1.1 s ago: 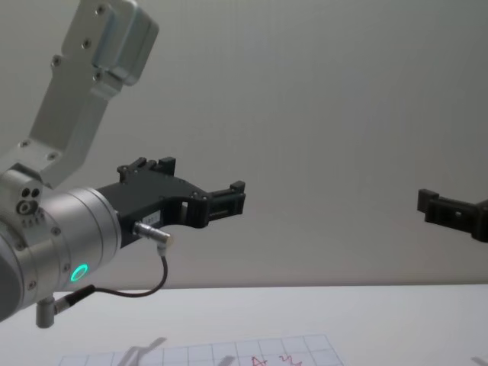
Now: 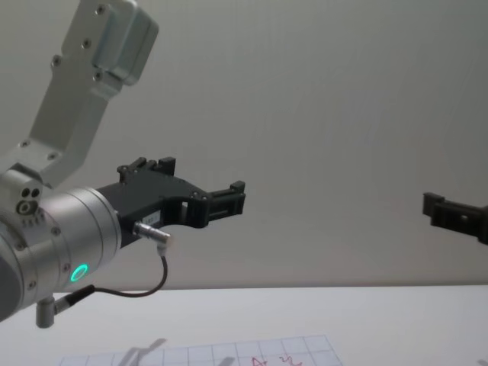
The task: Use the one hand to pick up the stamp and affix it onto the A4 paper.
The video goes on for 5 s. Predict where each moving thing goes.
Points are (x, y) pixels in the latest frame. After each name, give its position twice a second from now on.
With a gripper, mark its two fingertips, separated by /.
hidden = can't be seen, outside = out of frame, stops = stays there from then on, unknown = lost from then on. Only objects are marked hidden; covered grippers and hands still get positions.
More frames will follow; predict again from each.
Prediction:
wooden stamp: hidden hidden hidden hidden hidden hidden hidden hidden hidden (414, 305) (336, 325)
right gripper: (428, 203)/(486, 184) outside outside outside outside outside outside outside outside (397, 301)/(422, 293) (322, 321)/(345, 313)

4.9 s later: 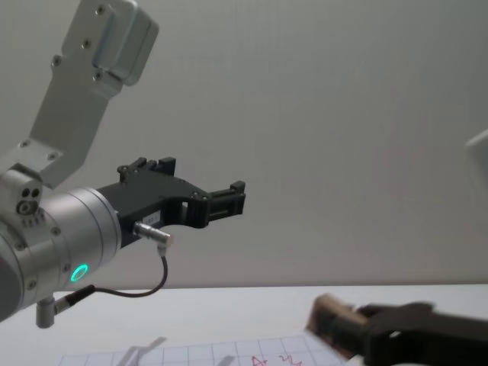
wooden stamp: (336, 325) hidden hidden (295, 349) (354, 283) (436, 264) hidden hidden hidden hidden hidden
right gripper: (322, 321)/(345, 313) outside outside outside (339, 283)/(362, 275) (419, 263)/(442, 258) outside outside outside outside outside

